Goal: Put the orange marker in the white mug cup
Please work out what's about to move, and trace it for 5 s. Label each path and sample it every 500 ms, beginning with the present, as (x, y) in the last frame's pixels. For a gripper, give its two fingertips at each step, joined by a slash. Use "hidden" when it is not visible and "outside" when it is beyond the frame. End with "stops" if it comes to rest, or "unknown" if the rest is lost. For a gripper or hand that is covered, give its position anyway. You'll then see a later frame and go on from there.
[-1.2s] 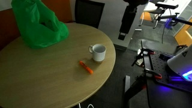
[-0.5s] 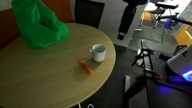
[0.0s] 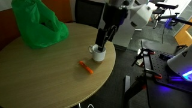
orange marker: (86, 67) (86, 67) (86, 67) (86, 67) (86, 67) (86, 67) (85, 67) (79, 69) (73, 70) (74, 66) (77, 62)
gripper: (109, 41)/(100, 50) (96, 59)/(87, 68) (89, 65)/(80, 75) (87, 65)/(78, 74) (89, 67)/(80, 76) (88, 66)/(78, 74) (84, 66)/(78, 72) (80, 67)/(78, 69) (70, 68)/(68, 70) (72, 61)/(71, 64) (74, 58)/(75, 60)

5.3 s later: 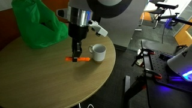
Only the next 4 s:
orange marker: (78, 59) (78, 54) (91, 46) (93, 47) (95, 48) (96, 50) (98, 53) stops
gripper: (74, 58)/(74, 61) (74, 54)/(76, 56) (87, 47)/(90, 47) (90, 43)/(93, 44) (91, 46)/(94, 46) (93, 49)/(96, 50) (94, 48)/(101, 49) (93, 40)/(105, 42) (95, 32)/(105, 36)

